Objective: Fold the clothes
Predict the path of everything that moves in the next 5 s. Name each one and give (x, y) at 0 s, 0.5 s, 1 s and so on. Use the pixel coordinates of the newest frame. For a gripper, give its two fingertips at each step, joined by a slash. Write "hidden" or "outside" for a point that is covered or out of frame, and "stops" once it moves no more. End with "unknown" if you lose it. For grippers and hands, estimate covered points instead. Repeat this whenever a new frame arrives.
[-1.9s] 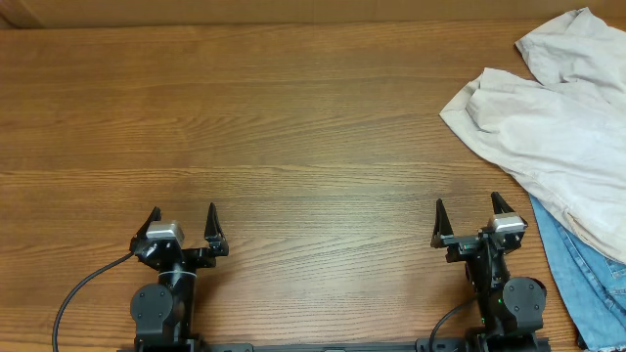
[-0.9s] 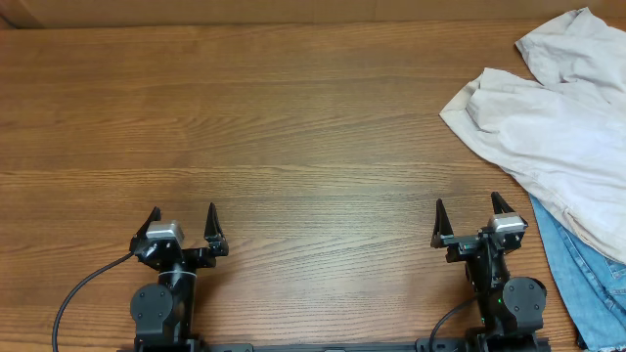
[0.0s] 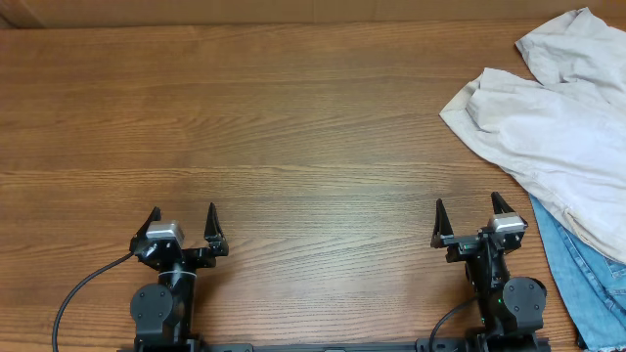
beige shorts: (571, 132) (571, 132) (571, 132) (571, 132) (571, 132) (571, 132) (571, 132) (571, 132) (571, 132) (566, 129) (522, 120)
robot's left gripper: (160, 209)/(211, 205) (160, 209)/(211, 205) (160, 209)/(211, 205) (166, 210)/(215, 206) (149, 202)/(204, 198) (150, 188)/(205, 178) (160, 185)/(213, 174) (161, 184)/(213, 174) (162, 182)/(211, 172) (166, 181)/(210, 173) (163, 163)/(208, 155)
robot's right gripper: (439, 201)/(492, 194) (439, 201)/(492, 194) (439, 201)/(492, 194) (446, 201)/(499, 199) (461, 172)/(520, 172) (449, 119)/(506, 119) (465, 102)/(513, 105) (445, 125)/(486, 126) (451, 130)/(472, 131) (464, 132)/(464, 132) (345, 78)/(345, 78)

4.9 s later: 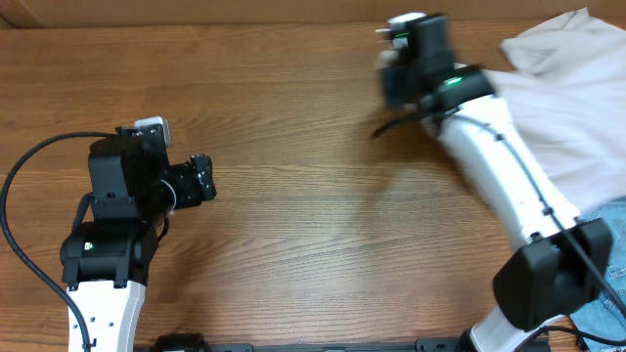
beige shorts: (543, 117) (439, 128) (405, 132) (405, 132) (405, 132) (352, 144) (304, 151) (295, 152) stops
robot's left gripper: (164, 170)/(209, 162) (163, 160)/(215, 151) (230, 171)/(275, 168) (338, 203)/(379, 202) (374, 215)/(375, 214) (259, 193)/(259, 193) (167, 180)/(197, 143) (259, 204)/(293, 192) (303, 226)/(341, 236) (308, 235)/(342, 261) (314, 249)/(334, 265)
robot's right gripper: (388, 76)/(388, 76) (323, 107)/(370, 89) (403, 131)/(455, 130) (468, 101)/(525, 116) (471, 104)/(529, 119) stops

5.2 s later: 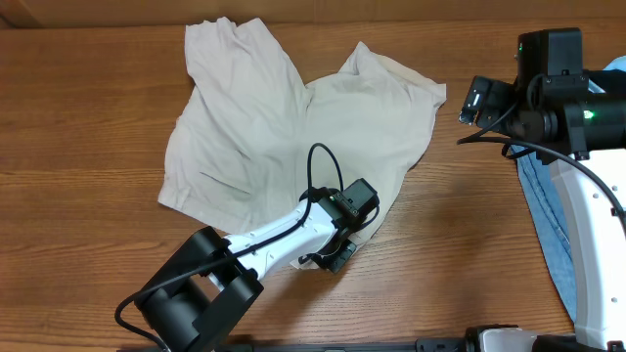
beige shorts: (296, 152) (293, 144) (291, 147) (290, 154) (290, 154) (290, 154) (352, 147) (386, 176) (386, 159) (356, 129) (315, 135)
robot's left gripper: (321, 256)/(325, 259) (310, 231)/(311, 232) (269, 218)/(270, 218) (262, 213)/(263, 213) (261, 212)/(263, 213) (256, 209)/(257, 209) (227, 156)/(227, 156) (163, 174)/(163, 174) (197, 146)/(198, 146) (233, 58)/(233, 58) (155, 72)/(202, 64)
robot's right gripper: (472, 103)/(529, 120) (471, 104)/(528, 123) (428, 125)/(475, 143) (400, 184)/(436, 207) (401, 188)/(425, 207) (417, 200)/(417, 200) (549, 114)/(550, 114) outside (598, 46)/(598, 46) (506, 28)/(506, 28) (460, 21)/(491, 32)

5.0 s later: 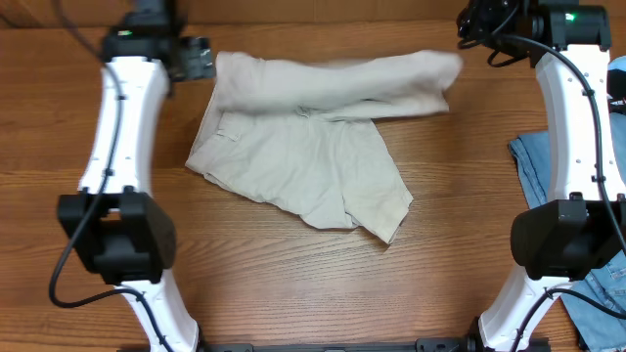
beige shorts: (315, 135) (315, 135) (315, 135) (315, 135) (320, 137) (320, 146) (313, 165) (309, 174) (309, 174) (308, 171) (303, 164)
robot's left gripper: (155, 72)/(202, 64) (177, 128)/(220, 118) (245, 131)/(263, 131) (212, 174)/(258, 174) (225, 179)/(259, 179) (225, 186)/(255, 186) (219, 242)/(241, 240) (213, 170)/(257, 163) (239, 173)/(276, 166) (238, 121)/(279, 116) (203, 108)/(243, 95)
robot's right gripper: (460, 21)/(491, 32) (451, 78)/(485, 88) (431, 113)/(446, 115) (393, 179)/(426, 184) (402, 202)/(403, 202) (449, 183)/(454, 183) (451, 173)/(456, 174) (424, 147)/(425, 147) (393, 189)/(394, 189) (395, 210)/(395, 210) (395, 212)/(395, 212)

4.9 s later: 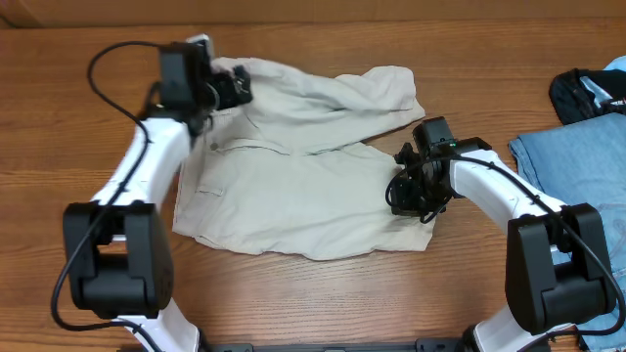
beige shorts: (303, 164) (303, 162) (303, 160) (303, 160) (316, 150) (325, 143) (326, 144) (327, 145) (330, 151) (333, 156) (333, 156)
robot's left gripper: (208, 90)/(248, 79) (217, 155)/(260, 146) (232, 182)/(273, 176) (233, 179)/(273, 173) (233, 180)/(274, 173) (236, 180)/(277, 174) (235, 186)/(276, 180) (226, 208)/(268, 202) (212, 222)/(255, 217) (204, 203)/(250, 197) (214, 234)/(249, 224)
robot's right gripper: (395, 212)/(395, 212) (393, 150)/(402, 150) (384, 109)/(404, 104) (378, 117)/(400, 105) (402, 55)/(405, 54) (402, 91)/(428, 82) (391, 93)/(417, 87) (397, 130)/(423, 126) (403, 155)/(439, 155) (425, 123)/(477, 128) (428, 149)/(478, 162)

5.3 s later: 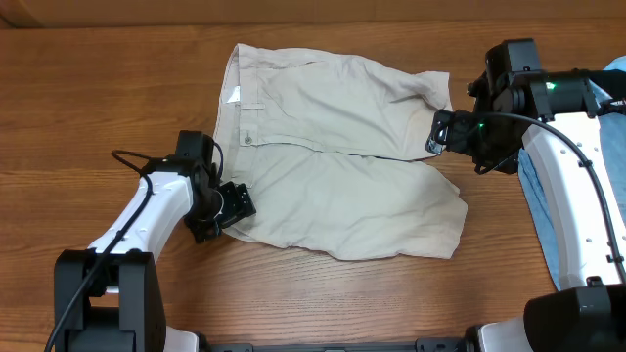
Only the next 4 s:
beige shorts: (333, 156) (333, 156) (333, 156) (332, 160) (331, 164) (326, 169) (323, 173) stops
robot's left gripper: (220, 233)/(252, 214) (207, 235)/(237, 208) (211, 233)/(235, 209) (222, 222)/(224, 221) (215, 230)/(216, 229) (210, 238)/(211, 238) (209, 242)/(210, 241) (208, 251)/(209, 251) (197, 249)/(199, 248)
robot's right gripper: (428, 148)/(478, 161) (428, 148)/(478, 161) (428, 150)/(478, 163) (429, 159)/(480, 171) (419, 210)/(466, 228) (408, 259)/(443, 286) (408, 259)/(426, 277) (426, 270)/(426, 270) (468, 201)/(468, 201)

